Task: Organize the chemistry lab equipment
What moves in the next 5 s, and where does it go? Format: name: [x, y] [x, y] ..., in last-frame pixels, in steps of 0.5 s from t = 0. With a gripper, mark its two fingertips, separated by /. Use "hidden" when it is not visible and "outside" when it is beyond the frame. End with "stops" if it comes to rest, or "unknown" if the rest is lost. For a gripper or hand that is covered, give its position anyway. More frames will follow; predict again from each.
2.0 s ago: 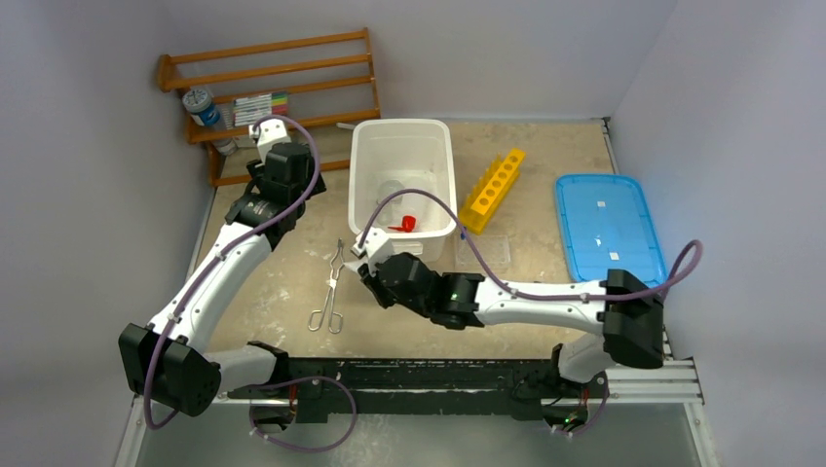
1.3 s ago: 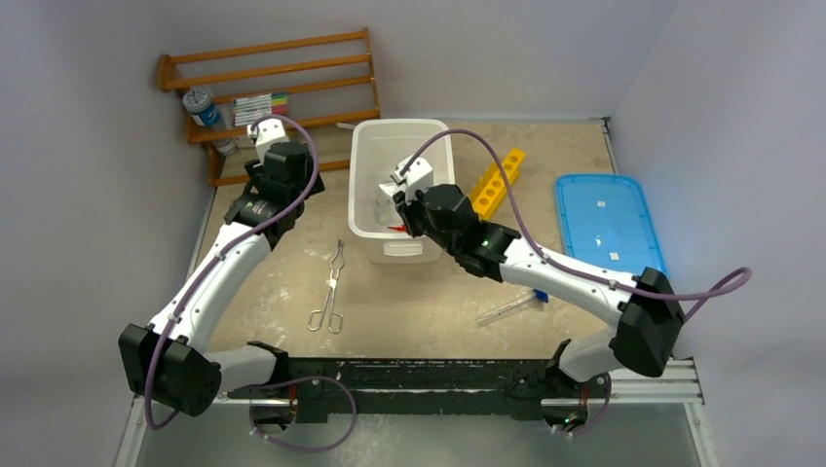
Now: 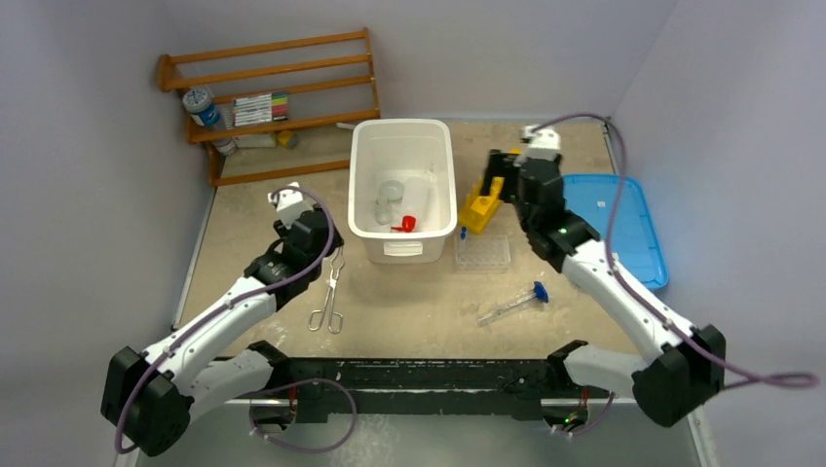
graduated cylinder with blue base: [514, 304] [514, 304] [514, 304] [514, 304] [514, 305] [515, 306] [516, 301] [515, 290] [489, 226] [471, 188] [451, 170]
robot's left gripper: [310, 234]/[332, 226] [406, 213]/[432, 219] [475, 251]/[493, 270] [500, 286]/[512, 306] [504, 300]/[513, 315] [504, 308]/[510, 320] [505, 308]/[509, 315] [503, 293]/[507, 300] [483, 234]/[490, 240] [469, 201]/[477, 206] [453, 185]/[461, 189]
robot's right gripper: [484, 170]/[524, 171] [525, 184]/[559, 197] [544, 179]/[581, 194] [557, 175]/[595, 191] [556, 178]/[594, 194] [555, 183]/[594, 197] [556, 183]/[595, 197] [557, 180]/[596, 194] [555, 172]/[594, 184] [494, 182]/[521, 168] [480, 191]/[499, 173]

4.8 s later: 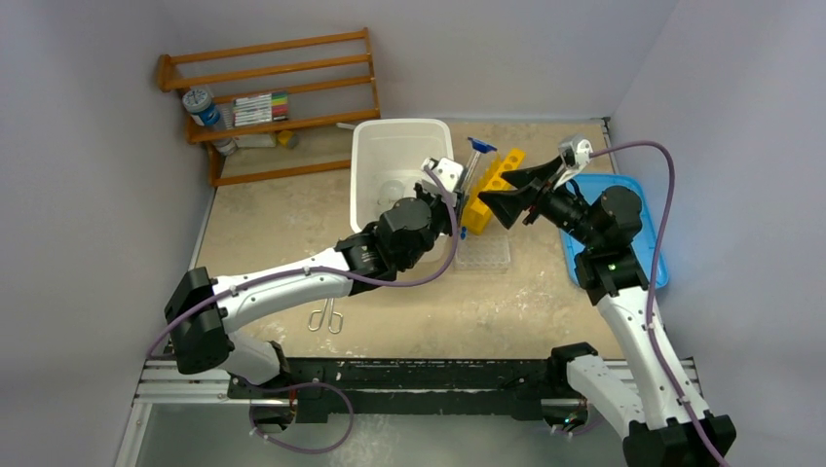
graduated cylinder with blue base: [466, 178] [421, 152] [420, 167] [428, 191] [430, 200] [428, 199] [427, 199] [427, 199] [424, 200] [418, 204] [414, 208]
wash bottle with red cap: [413, 206] [413, 206] [413, 206] [413, 206] [410, 206] [405, 206] [403, 205] [403, 205] [400, 205] [394, 207] [388, 209]
small clear glass beaker: [383, 214] hidden hidden hidden hidden hidden hidden hidden [378, 214] [371, 214] [365, 214]
robot's left gripper: [459, 190]/[468, 194] [420, 164]/[429, 165] [420, 184]/[428, 184] [424, 189]/[431, 189] [425, 202]/[432, 201] [416, 204]/[434, 204] [403, 177]/[424, 176] [380, 164]/[402, 162] [359, 181]/[379, 178] [350, 185]/[370, 181] [345, 183]/[364, 178]
robot's right gripper: [481, 191]/[502, 173] [480, 192]/[500, 174] [483, 192]/[506, 176] [485, 191]/[510, 176] [485, 193]/[510, 178] [485, 193]/[510, 178] [485, 190]/[512, 178] [483, 186]/[504, 178] [487, 185]/[488, 185] [454, 194]/[471, 188] [429, 180]/[450, 174]

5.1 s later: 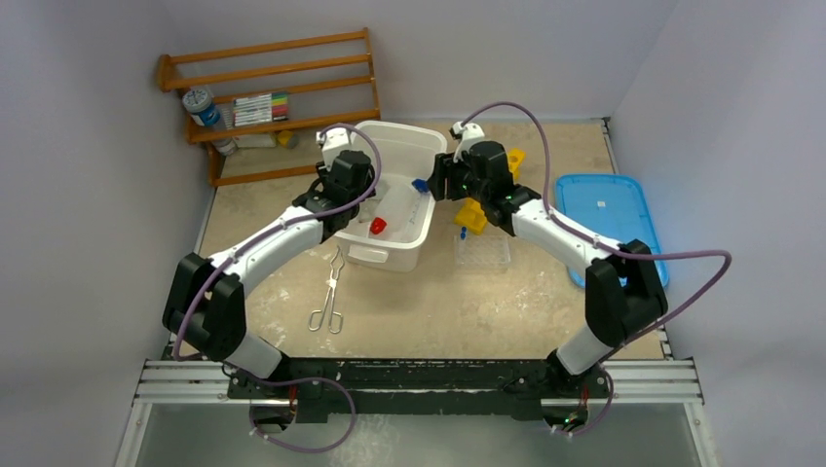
small clear glass beaker: [364, 214] [365, 238] [365, 243] [365, 243] [365, 243] [365, 243] hidden hidden [365, 243] stops
robot's left gripper: [343, 184]/[363, 179] [339, 186]/[359, 180] [329, 184]/[349, 177] [294, 204]/[319, 192] [303, 271]/[322, 262] [313, 268]/[333, 260] [315, 257]/[334, 248] [316, 244]/[334, 234] [319, 240]/[337, 230] [302, 220]/[321, 207] [311, 160]/[330, 146]
robot's right gripper: [428, 183]/[446, 177] [421, 166]/[423, 165] [411, 159]/[434, 152] [427, 143]/[453, 135] [432, 166]/[457, 157] [410, 179]/[418, 174] [351, 231]/[353, 228] [358, 244]/[360, 243] [390, 231]/[421, 217] [419, 235]/[443, 233] [435, 235]/[435, 235]

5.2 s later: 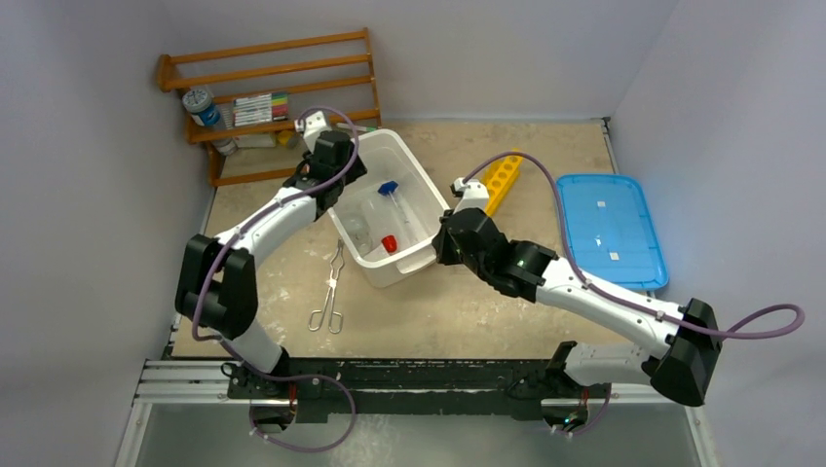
white plastic bin: [383, 206] [378, 205] [376, 204] [376, 204] [365, 201] [347, 196] [346, 195] [346, 195] [346, 195] [351, 189] [355, 184]
graduated cylinder with blue base: [399, 213] [393, 211] [391, 210] [391, 210] [379, 206] [361, 199] [360, 197] [360, 197] [360, 197] [363, 192] [366, 187]
wash bottle with red cap: [382, 224] [377, 224] [374, 223] [374, 223] [365, 221] [352, 216] [350, 215] [350, 215] [350, 215] [355, 209] [360, 204]
small clear glass beaker: [364, 243] [361, 243] [360, 243] [360, 243] [355, 238] [348, 232] hidden hidden hidden hidden hidden
robot's left gripper: [338, 171]/[357, 161] [334, 187]/[353, 179] [334, 187]/[353, 178] [335, 187]/[353, 179] [331, 196]/[350, 188] [328, 199]/[347, 191] [335, 198]/[355, 191] [283, 185]/[308, 172] [300, 260]/[320, 251] [311, 248]/[331, 239] [310, 242]/[325, 235]
robot's right gripper: [434, 239]/[434, 239] [439, 228]/[439, 228] [415, 231]/[415, 231] [411, 248]/[411, 248] [424, 240]/[424, 240] [422, 206]/[422, 206] [430, 163]/[430, 163] [433, 150]/[452, 145] [432, 174]/[451, 168] [432, 180]/[451, 174] [433, 181]/[452, 175]

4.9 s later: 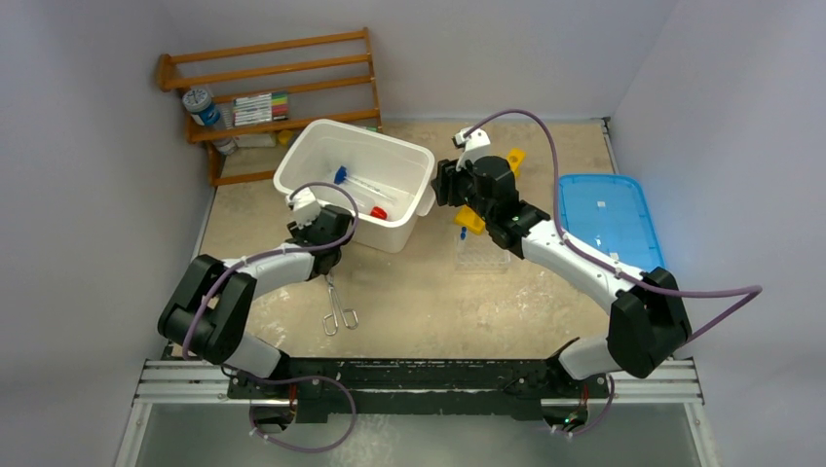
white plastic bin: [355, 184] [355, 184] [355, 184] [355, 184] [355, 184] [359, 182] [376, 169] stops
graduated cylinder with blue base: [366, 187] [366, 187] [366, 187] [366, 187] [366, 187] [368, 185] [375, 172] stops
wash bottle with red cap: [360, 204] [360, 204] [360, 204] [360, 204] [360, 204] [363, 201] [379, 188] stops
robot's left gripper: [310, 242]/[326, 235] [316, 242]/[327, 235] [307, 257]/[320, 249] [305, 256]/[321, 247] [290, 247]/[308, 234] [291, 259]/[308, 247] [302, 263]/[316, 254] [308, 258]/[325, 248] [315, 249]/[325, 243] [317, 246]/[319, 245] [318, 223]/[320, 222]
robot's right gripper: [433, 181]/[452, 175] [433, 181]/[452, 175] [432, 181]/[451, 175] [436, 178]/[458, 172] [401, 186]/[406, 183] [368, 228]/[368, 228] [375, 193]/[375, 193] [371, 194]/[380, 187] [381, 197]/[389, 190] [383, 197]/[391, 191] [384, 215]/[396, 206]

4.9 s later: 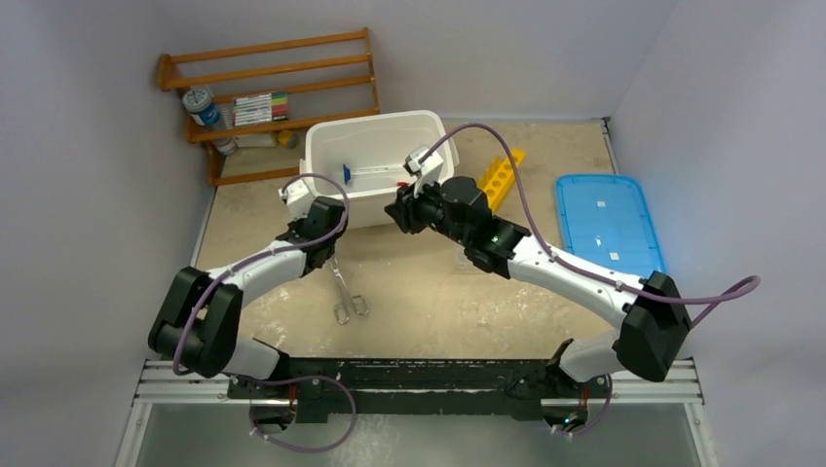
metal crucible tongs: [342, 281] [345, 273] [349, 272] [348, 267] [349, 265] [353, 250] [349, 235] [356, 175] [383, 130] [381, 147] [381, 158]
robot's left gripper: [319, 231]/[321, 230] [320, 217]/[322, 216] [326, 214]/[327, 213] [325, 206]/[326, 205] [324, 205]/[325, 204] [320, 198]/[322, 196] [280, 194]/[297, 178] [250, 200]/[266, 183] [266, 201]/[284, 186] [267, 197]/[285, 183] [274, 196]/[293, 183]
robot's right gripper: [386, 207]/[395, 200] [367, 245]/[386, 227] [347, 259]/[365, 236] [336, 267]/[351, 247] [336, 263]/[343, 253] [344, 250]/[345, 250] [340, 236]/[340, 236] [360, 170]/[360, 170] [383, 134]/[383, 134] [388, 141]/[388, 141] [385, 159]/[385, 158]

